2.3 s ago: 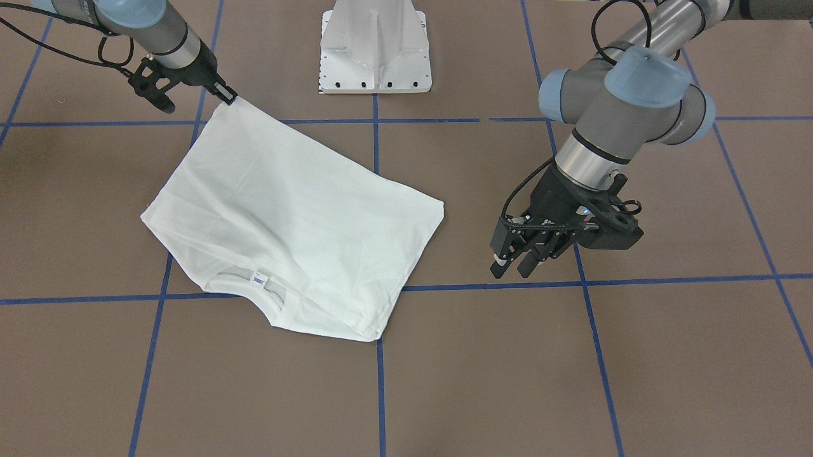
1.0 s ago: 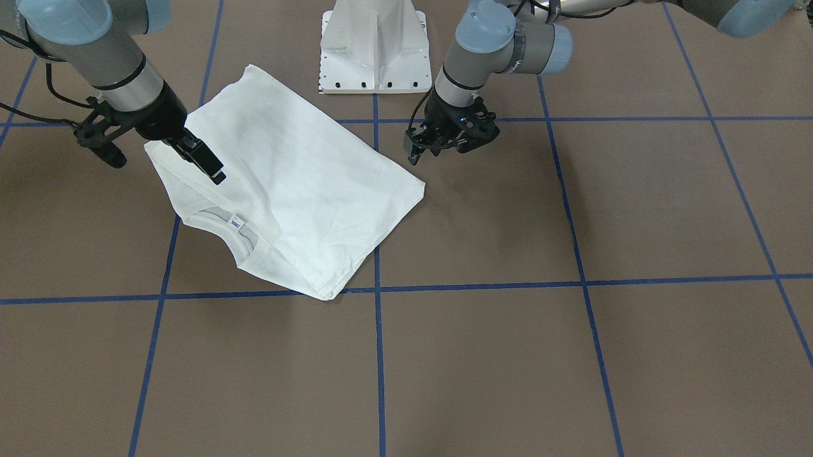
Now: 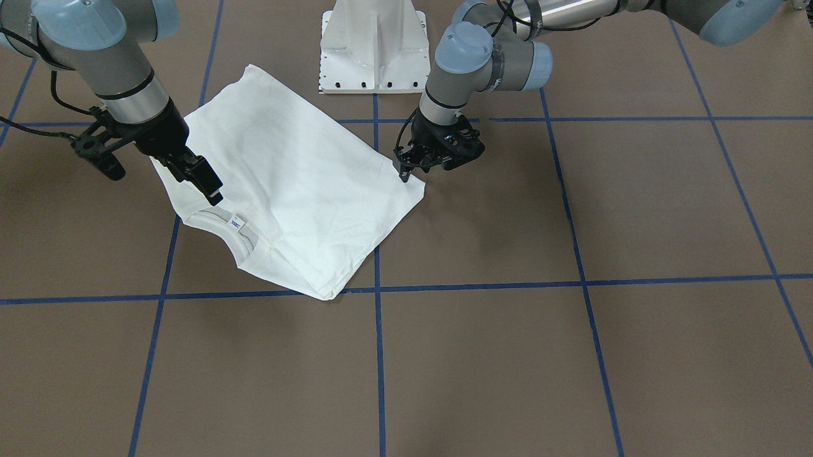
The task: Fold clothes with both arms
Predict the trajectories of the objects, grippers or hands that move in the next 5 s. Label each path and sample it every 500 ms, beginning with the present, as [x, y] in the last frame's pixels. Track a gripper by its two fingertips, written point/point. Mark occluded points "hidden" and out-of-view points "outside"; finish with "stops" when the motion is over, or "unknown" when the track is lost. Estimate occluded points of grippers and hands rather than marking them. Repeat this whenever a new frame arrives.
white T-shirt: [287, 185] [287, 185] [298, 192] [314, 202] [347, 245] [362, 265] stops
robot's left gripper: [423, 172]/[402, 181] [421, 178]/[403, 186] [422, 185]/[408, 191] [443, 225]/[443, 225] [464, 330]/[464, 330] [469, 374]/[463, 376] [471, 363]/[446, 370] [476, 356]/[450, 364] [476, 355]/[450, 363] [480, 354]/[454, 361] [479, 343]/[453, 350]
robot's right gripper: [218, 203]/[186, 182] [226, 202]/[194, 181] [226, 202]/[194, 181] [229, 200]/[197, 180] [232, 198]/[200, 178] [264, 184]/[232, 166] [293, 166]/[266, 146] [299, 163]/[274, 143] [302, 171]/[282, 154] [296, 167]/[293, 165] [297, 164]/[295, 163]

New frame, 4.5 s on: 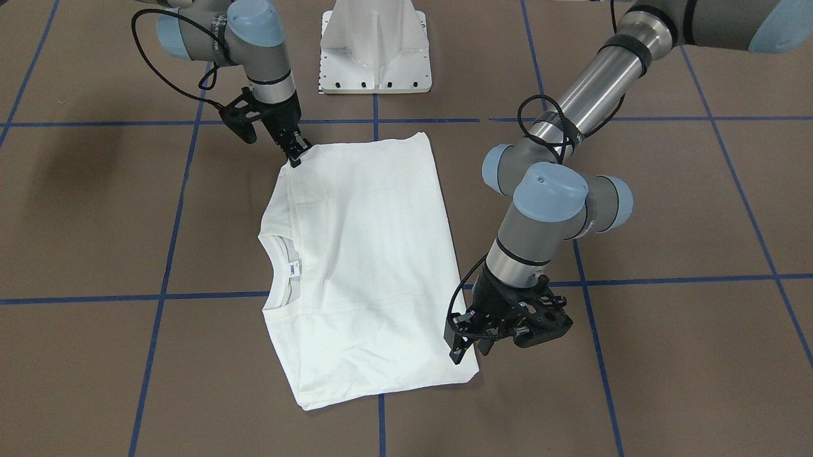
white T-shirt: [365, 269] [364, 264] [363, 259] [360, 253] [360, 251] [359, 251] [359, 234] [358, 216] [357, 199] [357, 197] [357, 215]
robot's left gripper: [480, 354]/[454, 361] [478, 339]/[452, 346] [455, 255]/[434, 260] [437, 174]/[417, 179] [433, 142]/[414, 150] [434, 135]/[416, 144] [429, 133]/[417, 139] [420, 125]/[419, 126] [411, 75]/[410, 75] [413, 85]/[412, 85] [425, 168]/[423, 168]
robot's right gripper: [296, 167]/[294, 165] [296, 163]/[295, 162] [295, 146]/[294, 145] [296, 140]/[294, 138] [298, 138]/[296, 137] [299, 137]/[298, 136] [300, 136]/[299, 135] [301, 132]/[300, 130] [299, 92]/[297, 91] [292, 105]/[291, 104] [287, 183]/[286, 182]

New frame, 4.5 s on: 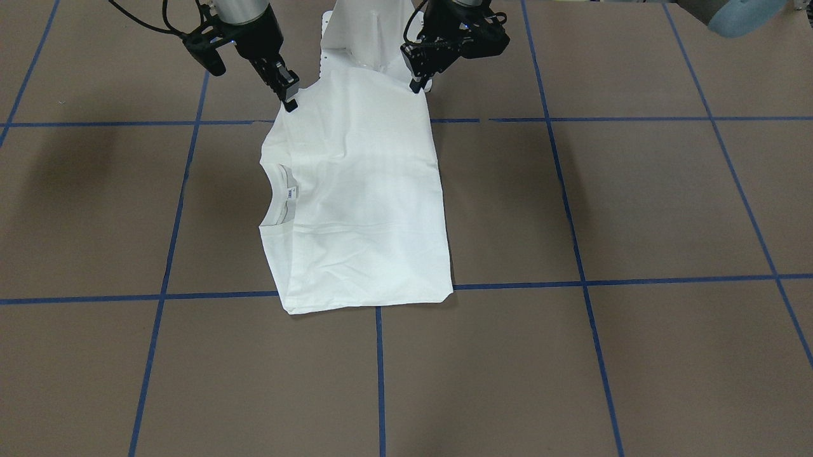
white T-shirt: [357, 197] [357, 217] [357, 236] [357, 252] stops
robot's left gripper: [415, 92]/[413, 92] [425, 177]/[424, 177] [434, 237]/[433, 237] [453, 264]/[448, 266] [487, 278]/[455, 286] [539, 270]/[496, 269] [666, 266]/[616, 250] [804, 253]/[744, 233] outside/[781, 199] outside/[792, 162] outside/[793, 162]
robot's right gripper: [293, 112]/[291, 110] [286, 191]/[284, 190] [286, 253]/[284, 251] [296, 300]/[293, 298] [273, 337]/[242, 320] [165, 352]/[118, 332] outside outside outside outside outside

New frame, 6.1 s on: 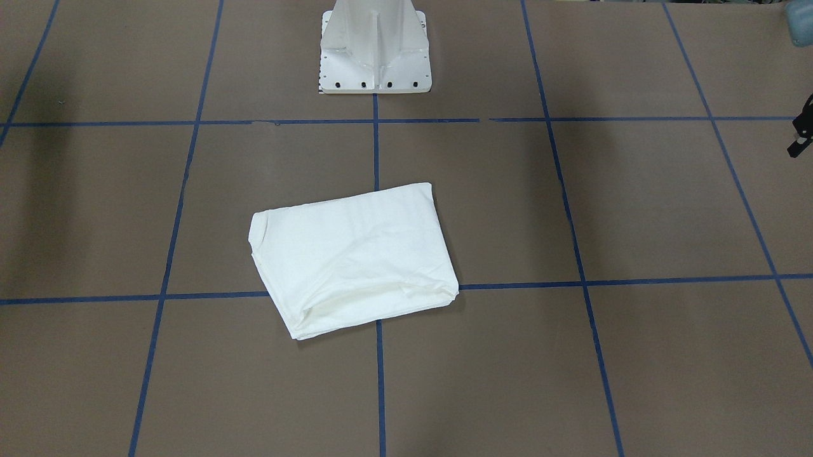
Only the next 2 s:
robot's left gripper: outside/[792, 156] outside/[793, 155] outside outside outside

